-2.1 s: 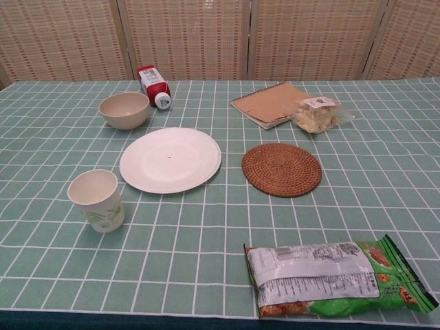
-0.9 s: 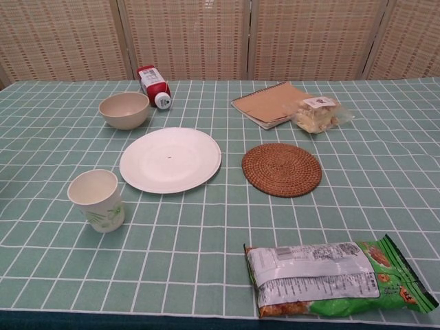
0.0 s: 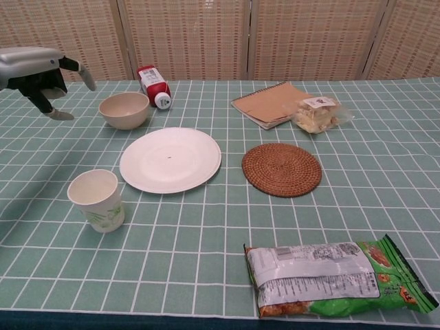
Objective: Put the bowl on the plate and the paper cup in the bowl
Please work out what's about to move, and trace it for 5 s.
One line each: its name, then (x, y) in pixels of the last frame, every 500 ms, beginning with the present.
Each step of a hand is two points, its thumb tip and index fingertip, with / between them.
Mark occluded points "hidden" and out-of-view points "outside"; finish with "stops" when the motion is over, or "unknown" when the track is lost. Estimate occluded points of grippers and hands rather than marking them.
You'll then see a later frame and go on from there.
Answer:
beige bowl: (124, 110) (124, 110) (124, 110) (125, 110) (128, 109) (140, 107) (164, 120) (173, 143) stops
five-fingered robot hand: (73, 118)/(94, 89) (94, 120)/(107, 100) (104, 121)/(111, 106) (113, 124)/(115, 112) (118, 120)/(119, 112) (124, 115)/(126, 110) (141, 127)/(144, 123) (145, 149)/(161, 137) (126, 145)/(163, 114) (97, 143)/(142, 99) (72, 163)/(129, 107)

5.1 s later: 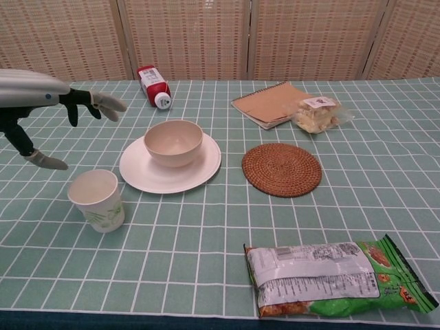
white paper cup with green leaf print: (98, 200) (98, 200) (98, 200) (98, 199) (101, 174) (115, 126) (140, 110) (163, 117) (170, 130) (173, 135) (173, 135)
five-fingered robot hand: (67, 167)/(126, 109) (49, 205)/(128, 151) (62, 220)/(130, 177) (83, 214)/(125, 190) (98, 184)/(124, 170) (113, 132)/(137, 117) (140, 113)/(161, 95) (162, 121)/(182, 102) (160, 132)/(186, 101) (127, 117)/(157, 79) (53, 104)/(74, 55)

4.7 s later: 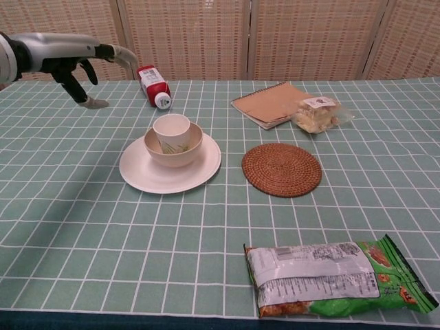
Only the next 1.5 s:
five-fingered robot hand: (109, 105)/(137, 67) (16, 103)/(32, 47) outside outside

